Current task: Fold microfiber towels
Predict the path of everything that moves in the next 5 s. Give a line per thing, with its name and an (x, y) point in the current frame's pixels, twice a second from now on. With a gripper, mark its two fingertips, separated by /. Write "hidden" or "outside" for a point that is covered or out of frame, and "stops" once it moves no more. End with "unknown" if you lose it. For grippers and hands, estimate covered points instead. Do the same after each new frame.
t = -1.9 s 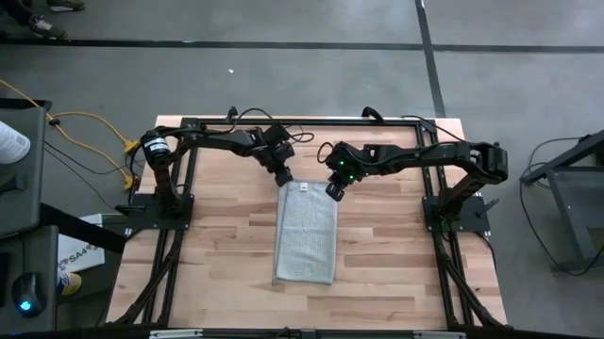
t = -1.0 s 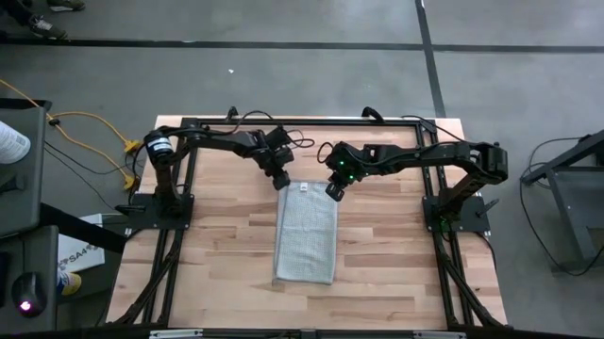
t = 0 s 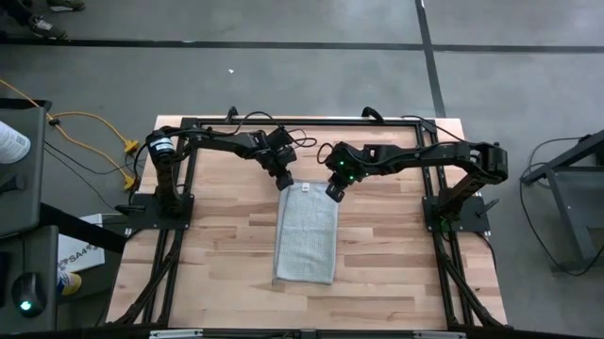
robot's left gripper: (291, 179)/(293, 184) (291, 181)/(292, 184) (291, 183)/(291, 183) (291, 183)/(291, 183) (286, 181)/(286, 181) (285, 181)/(285, 181) (280, 178)/(280, 178) stops

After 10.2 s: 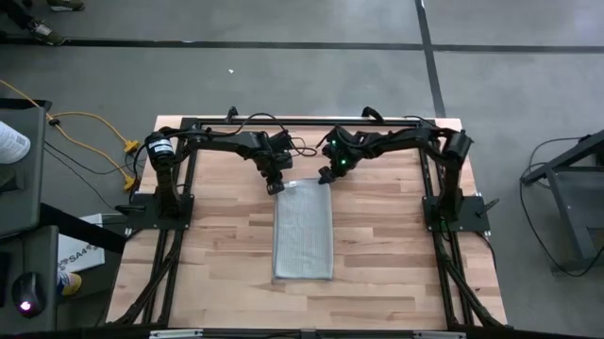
light blue microfiber towel: (303, 229) (303, 228) (303, 228) (303, 229) (303, 232) (304, 237) (304, 240) (304, 242) (304, 245) (304, 247) (304, 250)
robot's left gripper: (276, 190)/(276, 190) (275, 191)/(275, 191) (274, 187)/(274, 187) (273, 180)/(273, 180) (275, 192)/(275, 192) (274, 208)/(274, 208) (274, 217)/(274, 217) (274, 220)/(274, 220) (274, 232)/(274, 232) (275, 241)/(275, 241) (271, 252)/(271, 252)
robot's right gripper: (320, 187)/(326, 184) (320, 184)/(323, 182) (323, 176)/(323, 176) (324, 180)/(324, 180) (327, 182)/(327, 182) (329, 196)/(329, 196) (330, 209)/(330, 209) (331, 219)/(331, 218) (333, 227)/(333, 227) (335, 235)/(335, 235) (334, 247)/(334, 247)

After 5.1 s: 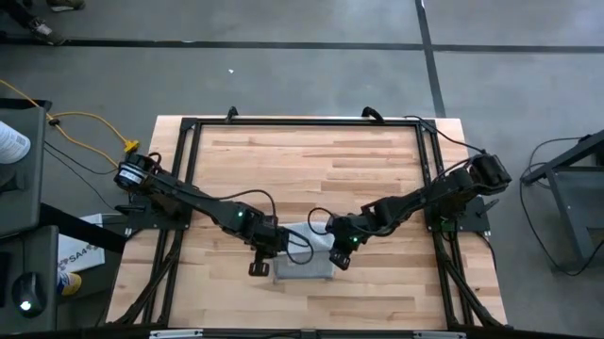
light blue microfiber towel: (304, 250) (304, 251) (304, 250) (304, 239) (304, 228) (304, 232) (304, 238) (304, 242) stops
robot's left gripper: (271, 257)/(271, 257) (271, 264)/(271, 264) (272, 235)/(272, 235) (276, 189)/(276, 189) (277, 175)/(277, 175) (277, 199)/(277, 199) (275, 217)/(275, 217) (273, 238)/(273, 238) (273, 246)/(273, 246) (274, 251)/(274, 251) (274, 254)/(274, 254)
robot's right gripper: (334, 251)/(334, 251) (334, 261)/(334, 261) (326, 242)/(326, 242) (327, 193)/(327, 193) (327, 176)/(327, 176) (328, 199)/(328, 199) (329, 218)/(329, 218) (332, 235)/(332, 235) (330, 251)/(330, 251) (331, 258)/(331, 258) (331, 261)/(331, 260)

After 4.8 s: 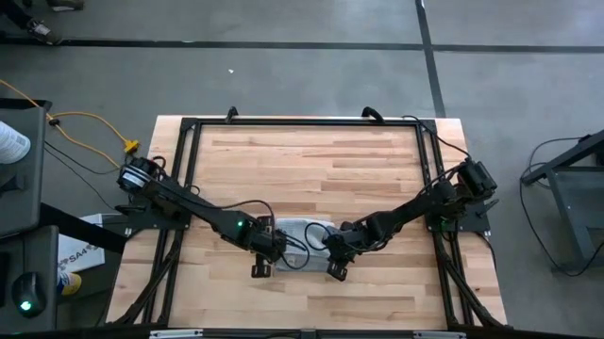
robot's left gripper: (273, 253)/(273, 253) (275, 258)/(275, 260) (275, 256)/(274, 265) (272, 263)/(270, 271) (267, 249)/(265, 257) (272, 238)/(271, 247) (284, 246)/(282, 254) (287, 249)/(284, 257) (284, 256)/(282, 263) (280, 268)/(277, 275) (281, 267)/(278, 275)
robot's right gripper: (331, 260)/(331, 260) (331, 261)/(331, 260) (329, 269)/(331, 264) (327, 276)/(329, 267) (326, 262)/(327, 255) (329, 255)/(331, 248) (321, 253)/(324, 247) (320, 252)/(322, 246) (317, 253)/(319, 247) (321, 259)/(322, 256) (323, 268)/(323, 268)

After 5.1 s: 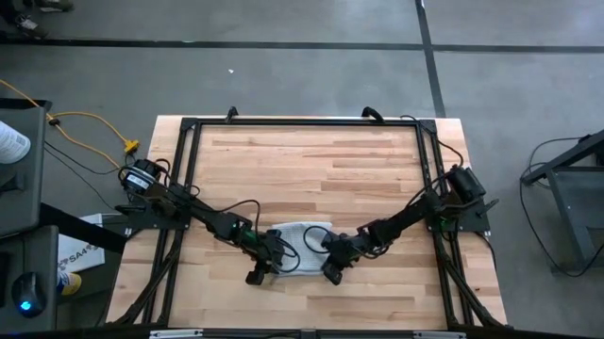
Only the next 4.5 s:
robot's left gripper: (281, 267)/(278, 275) (280, 267)/(278, 275) (280, 267)/(278, 275) (280, 267)/(278, 275) (280, 267)/(278, 274) (279, 260)/(276, 268) (280, 257)/(277, 265) (283, 231)/(283, 239) (283, 217)/(282, 225) (270, 216)/(269, 223)
robot's right gripper: (322, 269)/(322, 269) (316, 248)/(316, 248) (316, 229)/(316, 229) (313, 229)/(313, 229) (309, 230)/(309, 230) (306, 239)/(306, 239) (305, 242)/(305, 242) (310, 224)/(310, 224) (318, 204)/(318, 204) (337, 212)/(337, 211)

